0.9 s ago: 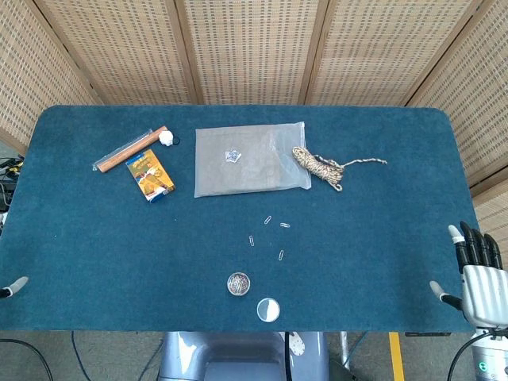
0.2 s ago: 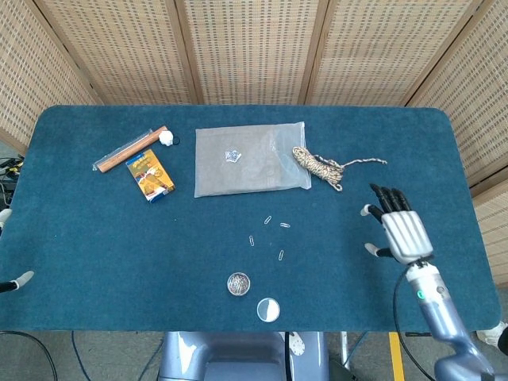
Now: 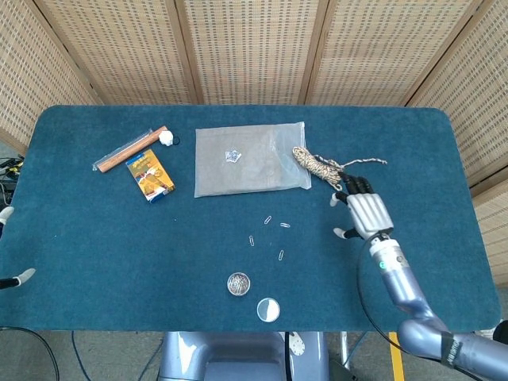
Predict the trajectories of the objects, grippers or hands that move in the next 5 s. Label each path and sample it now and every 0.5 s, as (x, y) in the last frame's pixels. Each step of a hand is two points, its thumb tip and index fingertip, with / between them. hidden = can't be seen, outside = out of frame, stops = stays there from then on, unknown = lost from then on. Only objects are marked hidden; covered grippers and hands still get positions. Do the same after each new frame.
silver paper clip: (285, 225) (285, 225) (285, 225) (285, 224) (281, 222) (271, 224) hidden hidden hidden hidden (240, 283)
right robot hand: (335, 230)/(332, 205) (295, 222)/(293, 209) (287, 226)/(287, 218) (286, 225)/(286, 221) (283, 225)/(282, 221) (273, 226)/(272, 222) (258, 263)/(256, 259) (235, 289)/(231, 285) (230, 285)/(227, 281) (232, 278)/(229, 274) (241, 267)/(235, 262)

